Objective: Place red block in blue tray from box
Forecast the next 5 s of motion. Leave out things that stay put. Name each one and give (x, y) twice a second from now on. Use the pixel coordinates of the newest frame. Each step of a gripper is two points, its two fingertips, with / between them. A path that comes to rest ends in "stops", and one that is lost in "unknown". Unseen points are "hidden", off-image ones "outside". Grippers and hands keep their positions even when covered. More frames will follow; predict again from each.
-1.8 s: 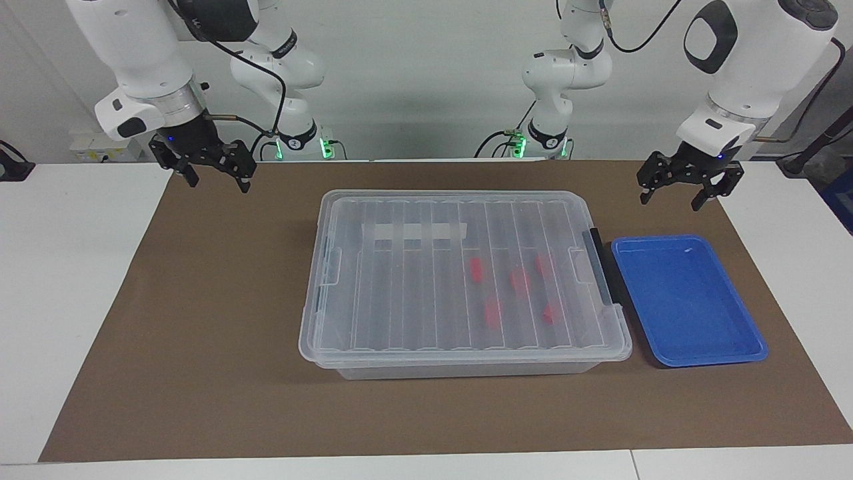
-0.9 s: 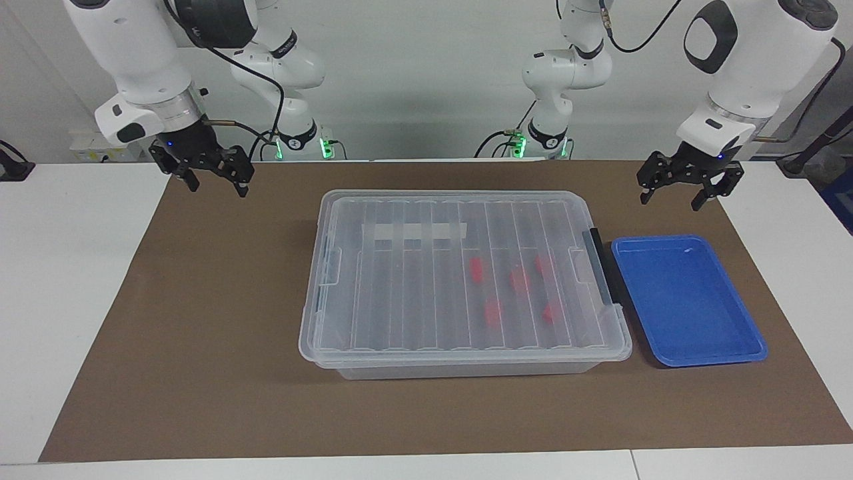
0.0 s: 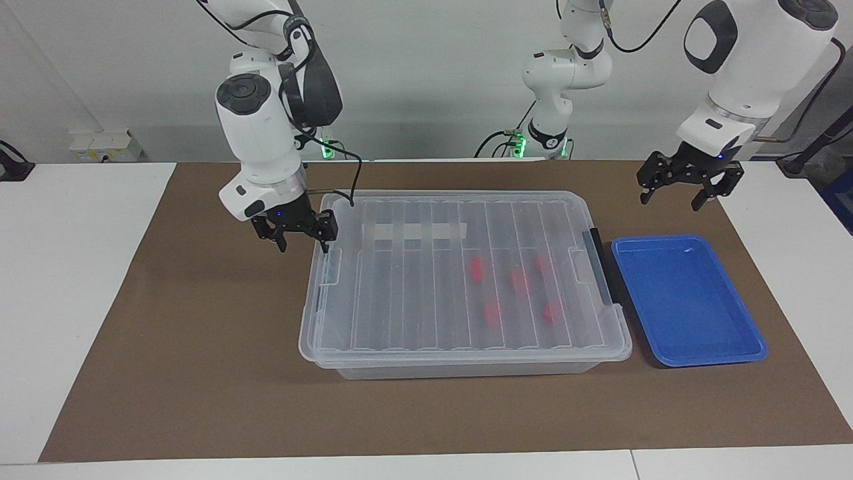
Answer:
clear plastic box lid: (461, 277) (461, 277) (459, 277) (421, 277) (380, 276) (359, 276) (343, 276) stops
robot's left gripper: (647, 200)/(695, 206) (647, 200)/(695, 206) (647, 200)/(695, 206) (647, 200)/(695, 206) (643, 194)/(688, 196) (577, 205)/(614, 194) (541, 271)/(575, 255) (513, 286)/(541, 268) (503, 282)/(536, 272) (502, 282)/(535, 275) (506, 283)/(529, 278)
robot's right gripper: (285, 248)/(324, 250) (291, 249)/(328, 249) (283, 250)/(321, 250) (248, 254)/(286, 252) (210, 255)/(248, 248) (185, 256)/(224, 246) (178, 252)/(218, 241) (184, 210)/(231, 211) (191, 177)/(241, 182) stops

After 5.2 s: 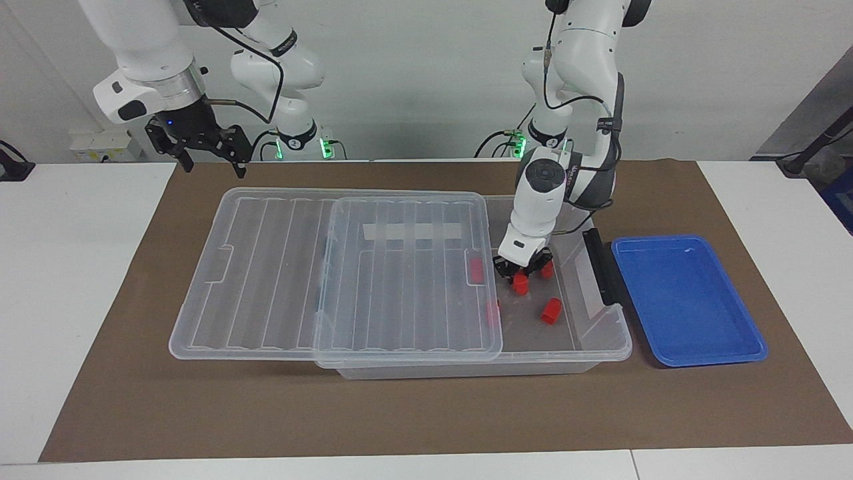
clear plastic box lid: (341, 276) (341, 276) (341, 276) (341, 276) (341, 276) (342, 276) (353, 276) (393, 276) (423, 277) (440, 277) (455, 277)
red block: (520, 283) (539, 269) (580, 243) (651, 242) (682, 260) (682, 275) (680, 288) (679, 293) stops
robot's left gripper: (510, 283)/(524, 280) (527, 268)/(540, 264) (562, 231)/(577, 228) (643, 234)/(659, 234) (677, 254)/(691, 254) (674, 271)/(688, 271) (671, 285)/(685, 284) (669, 291)/(682, 291) (669, 293)/(681, 292) (663, 292)/(686, 291) (666, 291)/(692, 290)
robot's right gripper: (192, 168)/(240, 174) (192, 168)/(240, 174) (193, 185)/(231, 190) (187, 225)/(188, 225) (181, 255)/(182, 255) (192, 264)/(192, 264) (204, 264)/(204, 264) (248, 261)/(248, 261) (276, 257)/(276, 257) (292, 253)/(292, 253) (305, 250)/(305, 250)

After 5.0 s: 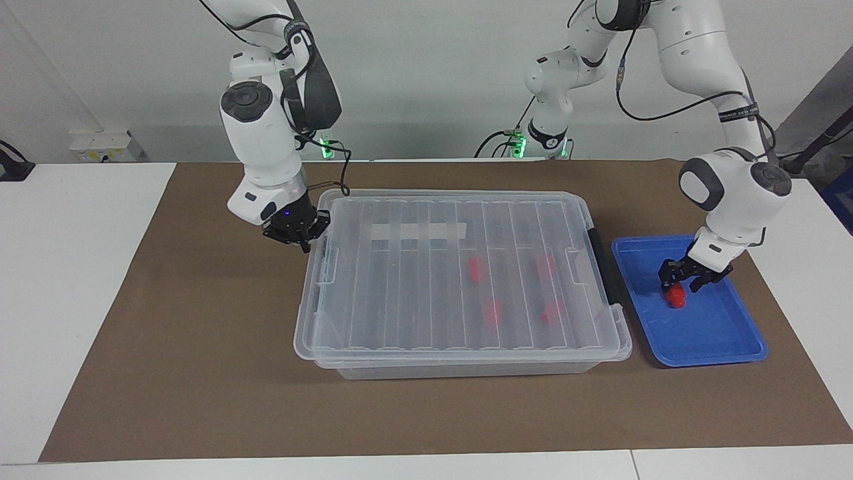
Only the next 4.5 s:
robot's left gripper: (667, 291)/(694, 290) (679, 258)/(720, 260) (620, 213)/(668, 215) (608, 199)/(655, 203) (596, 168)/(645, 173) (590, 175)/(637, 180) stops
robot's right gripper: (306, 250)/(306, 250) (309, 249)/(310, 249) (273, 240)/(280, 240) (218, 204)/(260, 209) (186, 182)/(232, 189) (187, 177)/(233, 184) (197, 177)/(244, 183) stops

